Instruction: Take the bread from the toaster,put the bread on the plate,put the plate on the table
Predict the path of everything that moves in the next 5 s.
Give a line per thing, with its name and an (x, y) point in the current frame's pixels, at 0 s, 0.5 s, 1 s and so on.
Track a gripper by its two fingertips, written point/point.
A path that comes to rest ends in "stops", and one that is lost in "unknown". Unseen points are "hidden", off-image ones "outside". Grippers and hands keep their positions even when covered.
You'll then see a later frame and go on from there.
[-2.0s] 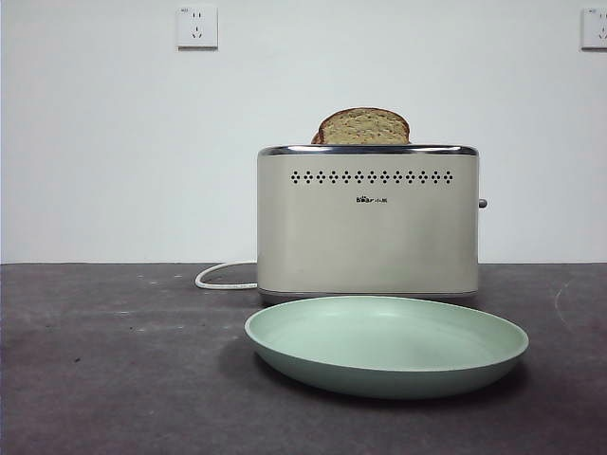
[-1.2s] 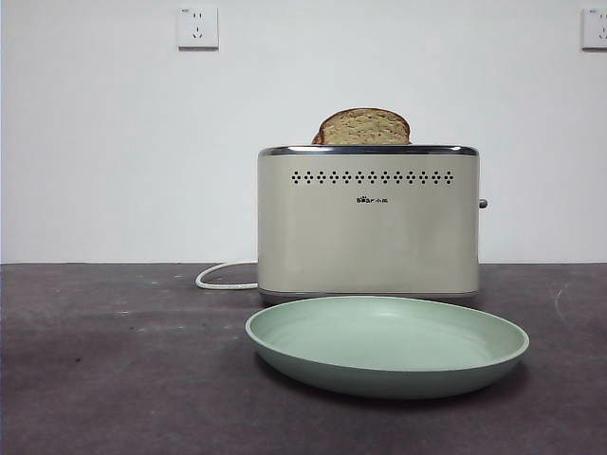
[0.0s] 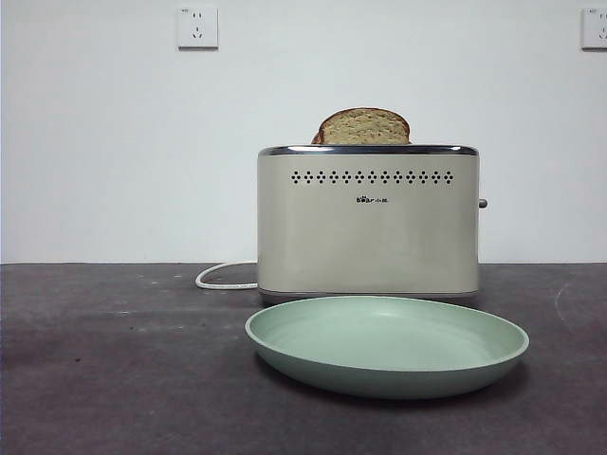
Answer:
slice of bread: (364, 156) (364, 156) (364, 156) (364, 156) (364, 156) (364, 156) (365, 156) (367, 138) (364, 78) (353, 18) hidden
left gripper: outside outside outside (279, 41)/(323, 9) (317, 100)/(361, 89) (326, 122)/(367, 118) (340, 123)/(361, 122) (347, 104)/(351, 104) (349, 73)/(354, 72) outside outside

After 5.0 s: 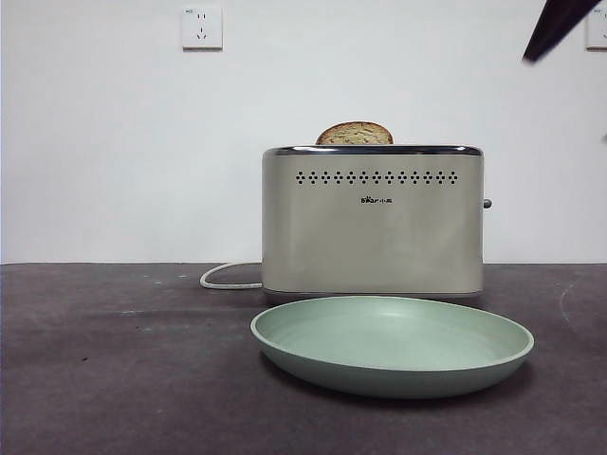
slice of bread: hidden (223, 0) (211, 9) (211, 8) (303, 0) (337, 85) (336, 122) (340, 173) (341, 284) (352, 326) (356, 342)
light green plate: (387, 346) (387, 346) (387, 346) (391, 340) (350, 170) (330, 128) (322, 136) (326, 180) (333, 288) (344, 333) (348, 350)
left gripper: outside outside outside outside outside (246, 12)/(258, 0) (230, 91)/(306, 9) outside outside outside outside
right gripper: (528, 60)/(605, 139) (497, 182)/(582, 247) (477, 303)/(539, 343) (485, 335)/(496, 339) (459, 180)/(469, 183) (454, 133)/(464, 136) (450, 132)/(460, 135) (448, 178)/(458, 181) (443, 271)/(457, 274) (449, 320)/(472, 324) (432, 237)/(498, 267)

